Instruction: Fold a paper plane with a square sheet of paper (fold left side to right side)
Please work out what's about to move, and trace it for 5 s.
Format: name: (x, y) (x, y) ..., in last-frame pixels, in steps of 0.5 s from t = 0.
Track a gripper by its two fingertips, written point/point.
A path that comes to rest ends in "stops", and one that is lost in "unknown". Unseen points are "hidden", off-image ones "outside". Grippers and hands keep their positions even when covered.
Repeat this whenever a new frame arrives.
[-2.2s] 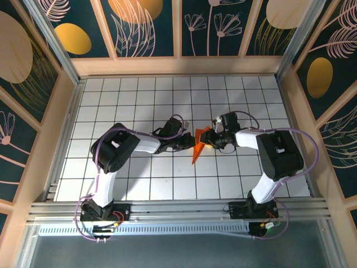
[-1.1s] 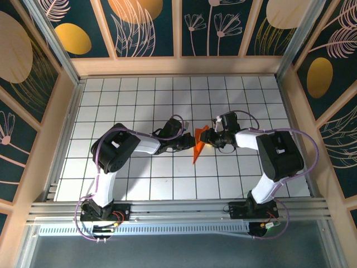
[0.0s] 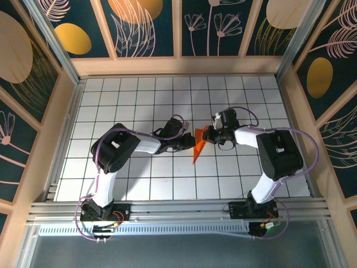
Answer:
robot's left gripper: (195, 144)/(195, 144) (195, 144)/(195, 144) (195, 144)/(195, 144) (190, 143)/(192, 142) (195, 143)/(195, 143) (200, 149)/(200, 149) (199, 152)/(199, 152) stops

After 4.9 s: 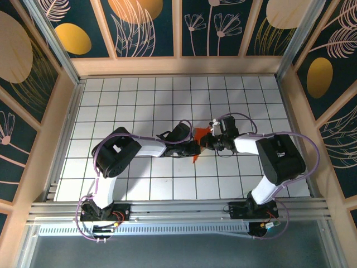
robot's right gripper: (200, 144)/(200, 144) (201, 145)/(201, 145) (204, 143)/(204, 143) (209, 137)/(209, 137) (206, 132)/(206, 132) (204, 137)/(204, 137) (207, 135)/(207, 135) (212, 129)/(212, 129) (217, 123)/(217, 123) (221, 120)/(221, 120) (213, 136)/(213, 136)

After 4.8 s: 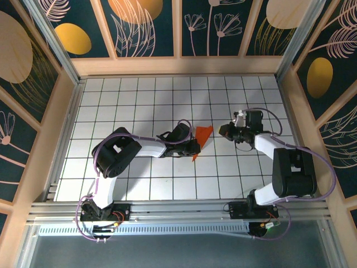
robot's left gripper: (199, 150)/(199, 150) (199, 150)/(199, 150) (199, 150)/(199, 150) (197, 149)/(197, 149) (200, 150)/(200, 150) (200, 153)/(200, 153) (200, 154)/(200, 154) (199, 156)/(199, 156) (198, 157)/(198, 157) stops
robot's right gripper: (218, 131)/(218, 131) (204, 140)/(204, 140) (200, 142)/(200, 142) stops

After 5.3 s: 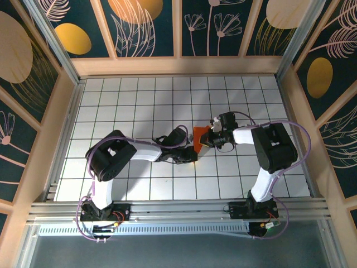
robot's left gripper: (197, 160)/(197, 160) (195, 163)/(195, 163) (197, 153)/(197, 153) (196, 155)/(196, 155) (195, 155)/(195, 155) (196, 155)/(196, 155) (200, 145)/(200, 145) (199, 150)/(199, 150) (199, 151)/(199, 151) (196, 155)/(196, 155) (194, 158)/(194, 158)
robot's right gripper: (199, 143)/(200, 143) (199, 143)/(200, 143) (199, 143)/(199, 143) (199, 142)/(199, 142) (200, 134)/(200, 134) stops

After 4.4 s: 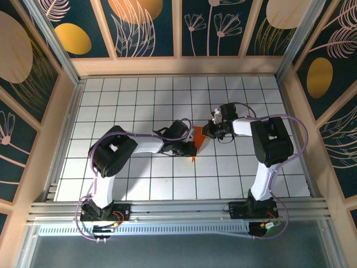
orange paper plane: (199, 140) (198, 139) (198, 139) (198, 139) (199, 138) (200, 138) (200, 134) (200, 128) (200, 121) (188, 132) (186, 137)
robot's left gripper: (196, 154)/(196, 154) (194, 158)/(194, 158) (192, 162)/(193, 162) (188, 158)/(189, 158) (163, 137)/(171, 135) (156, 136)/(165, 134) (155, 136)/(163, 133) (148, 133)/(159, 129) (142, 132)/(154, 126) (142, 133)/(155, 126) (143, 135)/(156, 128)
robot's right gripper: (202, 134)/(202, 134) (202, 134)/(202, 134) (202, 134)/(202, 134) (203, 128)/(206, 129) (201, 127)/(212, 128) (195, 134)/(206, 134) (198, 135)/(204, 135) (204, 127)/(204, 127) (207, 119)/(207, 119) (190, 132)/(190, 132) (193, 135)/(193, 136)

